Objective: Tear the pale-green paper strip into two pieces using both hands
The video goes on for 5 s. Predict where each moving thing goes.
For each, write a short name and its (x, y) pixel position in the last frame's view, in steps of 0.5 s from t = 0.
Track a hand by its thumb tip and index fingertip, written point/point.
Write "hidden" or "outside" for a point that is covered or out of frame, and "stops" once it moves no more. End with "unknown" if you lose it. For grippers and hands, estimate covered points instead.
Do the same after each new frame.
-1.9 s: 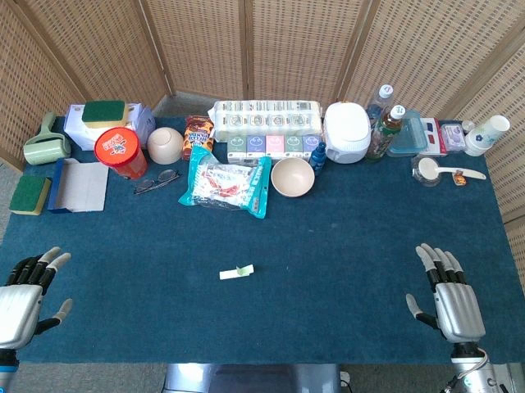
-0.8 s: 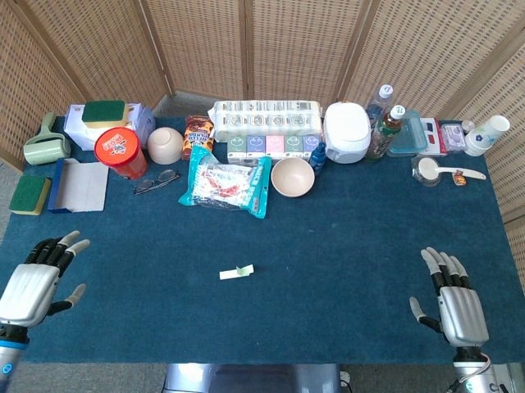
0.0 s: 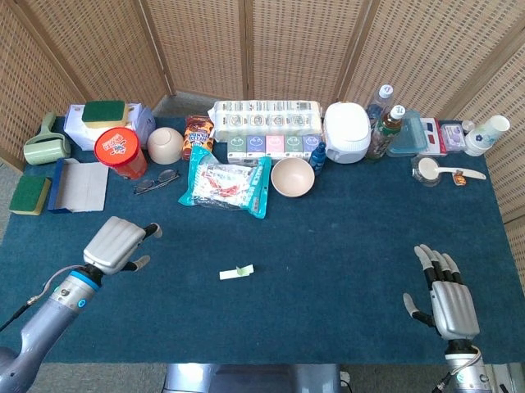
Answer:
pale-green paper strip: (236, 273) (236, 273) (236, 273) (236, 273) (236, 273) (236, 273) (236, 273) (236, 273) (235, 275) (226, 260) (210, 244)
small pale-green paper piece: (244, 270) (244, 270) (244, 270) (244, 270) (244, 270) (244, 270) (244, 270) (244, 270) (243, 275) (234, 263) (216, 248)
left robot hand: (148, 258)/(159, 235) (180, 261)/(185, 241) (194, 272)/(197, 254) (207, 276)/(209, 260) (219, 280)/(220, 264) (223, 281)/(224, 267) (224, 281)/(225, 269) (223, 280)/(224, 270) (221, 279)/(223, 270) (212, 261)/(215, 252) (197, 243)/(199, 236)
right robot hand: (405, 295)/(415, 247) (402, 295)/(412, 247) (399, 295)/(409, 247) (402, 295)/(412, 248) (407, 297)/(419, 250) (410, 299)/(423, 252) (412, 299)/(424, 253) (412, 300)/(426, 254) (415, 300)/(428, 254) (409, 299)/(422, 253) (379, 296)/(387, 249)

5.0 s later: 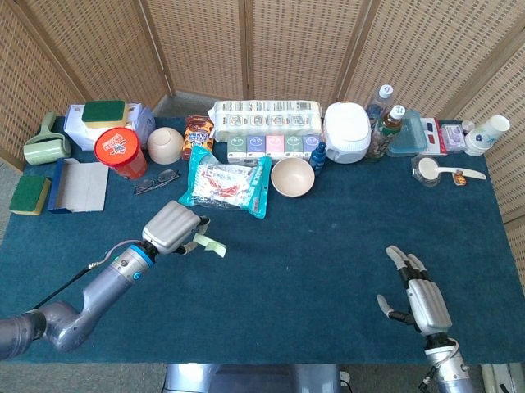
pale-green paper strip: (210, 244) (194, 246) (197, 251) (206, 250) (213, 250) (220, 252) (224, 254) (228, 256) (230, 258) stops
small pale-green paper piece: (216, 248) (199, 251) (203, 256) (212, 256) (219, 256) (227, 258) (231, 260) (234, 262) (235, 266) stops
left robot hand: (197, 243)/(199, 236) (180, 244)/(184, 237) (185, 246)/(188, 240) (193, 246)/(197, 239) (200, 245)/(204, 238) (208, 246)/(211, 239) (211, 248)/(215, 242) (215, 250)/(219, 243) (216, 250)/(221, 244) stops
right robot hand: (379, 296)/(387, 249) (336, 296)/(341, 246) (312, 286)/(316, 233) (291, 268)/(294, 218) (275, 272)/(270, 229) (261, 277)/(253, 238) (251, 281)/(242, 244) (244, 284)/(233, 249) (240, 286)/(229, 256) (239, 287)/(227, 260) (236, 288)/(224, 261)

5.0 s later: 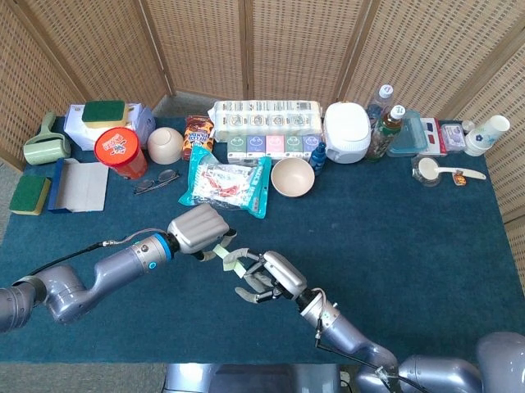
small pale-green paper piece: (235, 267) (234, 266) (235, 267) (236, 266) (236, 265) (236, 266) (237, 267) (238, 268) (240, 270) (242, 270) (245, 270)
right robot hand: (236, 288)/(224, 261) (239, 284)/(226, 253) (240, 283)/(229, 250) (237, 286)/(225, 256) (239, 283)/(227, 256) (239, 281)/(228, 259) (241, 276)/(230, 262) (242, 274)/(231, 265) (241, 273)/(234, 268) (242, 271)/(237, 269) (245, 271)/(240, 269)

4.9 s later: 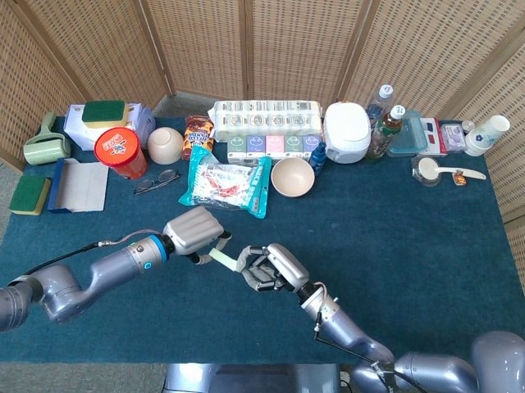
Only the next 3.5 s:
pale-green paper strip: (225, 260) (212, 261) (199, 254) (187, 248) (182, 250) (187, 253) stops
small pale-green paper piece: (244, 270) (250, 269) (260, 265) stops
left robot hand: (212, 257)/(217, 250) (199, 258)/(205, 251) (187, 251)/(192, 243) (179, 244)/(185, 235) (171, 239)/(184, 224) (144, 242)/(160, 215) (96, 251)/(105, 219) (48, 269)/(51, 234)
right robot hand: (244, 271)/(239, 269) (249, 269)/(244, 267) (271, 266)/(263, 241) (293, 262)/(284, 222) (314, 253)/(308, 212) (335, 245)/(334, 204) (358, 242)/(359, 200) (381, 249)/(380, 209)

